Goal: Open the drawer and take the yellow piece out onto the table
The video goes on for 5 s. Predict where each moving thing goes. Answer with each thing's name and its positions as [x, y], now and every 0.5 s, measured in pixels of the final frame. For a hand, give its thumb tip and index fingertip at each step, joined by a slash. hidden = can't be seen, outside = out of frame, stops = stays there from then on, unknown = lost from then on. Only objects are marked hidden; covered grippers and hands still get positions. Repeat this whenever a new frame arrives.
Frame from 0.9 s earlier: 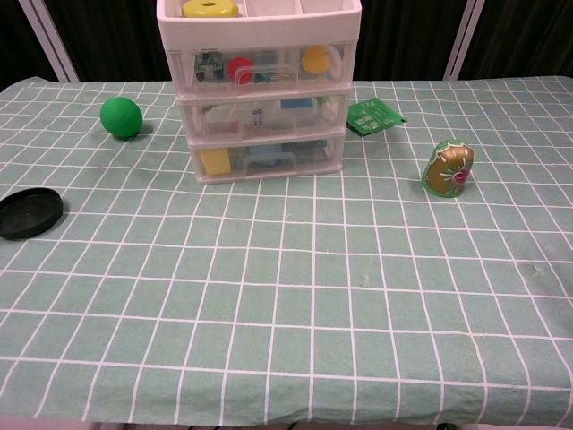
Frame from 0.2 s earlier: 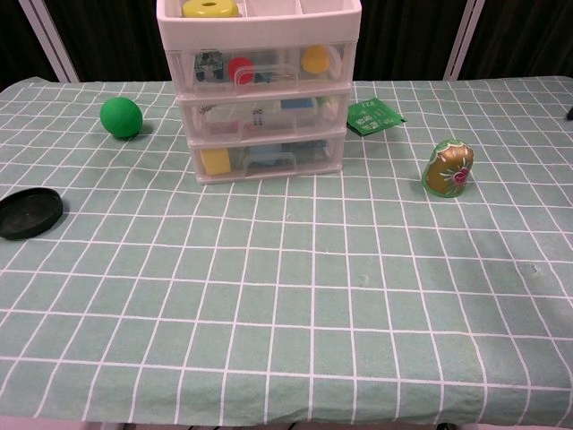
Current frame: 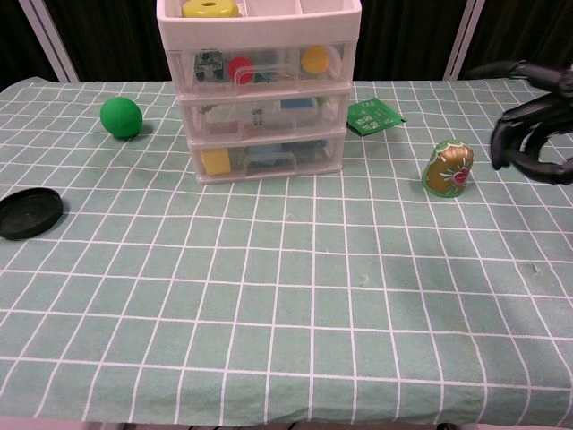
clear plastic drawer: [262, 64] [262, 64] [262, 64] [255, 64] [256, 72] [256, 74] [256, 74] [256, 74] [256, 82] [259, 102] [264, 108]
small yellow toy: [315, 59] [315, 59] [315, 59] [308, 59] [312, 69] [314, 73] [314, 73] [314, 73] [318, 83] [327, 103] [334, 113]
green patterned toy car: [209, 65] [209, 65] [209, 65] [201, 63] [201, 72] [201, 74] [201, 74] [201, 74] [199, 83] [199, 104] [201, 114]
red round piece: [240, 70] [240, 70] [240, 70] [230, 68] [234, 79] [231, 82] [231, 82] [231, 82] [232, 93] [236, 119] [238, 129]
teal binder clip: [264, 76] [264, 76] [264, 76] [256, 74] [257, 82] [256, 85] [256, 85] [256, 85] [257, 95] [262, 117] [267, 127]
five-fingered robot hand: [508, 154]/[468, 73] [338, 183]/[295, 83] [293, 171]/[252, 82] [271, 167]/[228, 85] [279, 183]/[229, 99] [307, 215]/[246, 116] [381, 145]/[285, 40] [397, 126]/[303, 52] [418, 130]/[305, 87] [438, 150]/[319, 108] [413, 155]/[340, 90]

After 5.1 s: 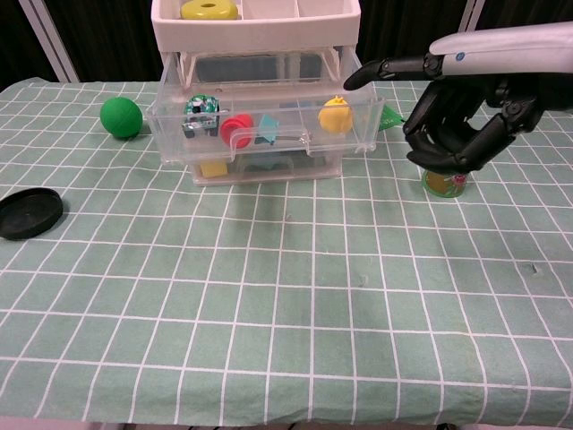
small yellow toy: [336, 116] [336, 116] [336, 116] [336, 116] [336, 116] [334, 116] [330, 115] [321, 76] [401, 25] [522, 105] [441, 190]
five-fingered robot hand: [408, 156]/[345, 87] [410, 85]/[338, 19] [343, 93]/[296, 54] [350, 96]/[304, 63] [354, 116]/[309, 89] [347, 130]/[315, 105] [345, 133]/[320, 107] [334, 99]/[309, 69] [407, 54]/[385, 14] [522, 131]/[502, 83] [457, 200]/[407, 140]

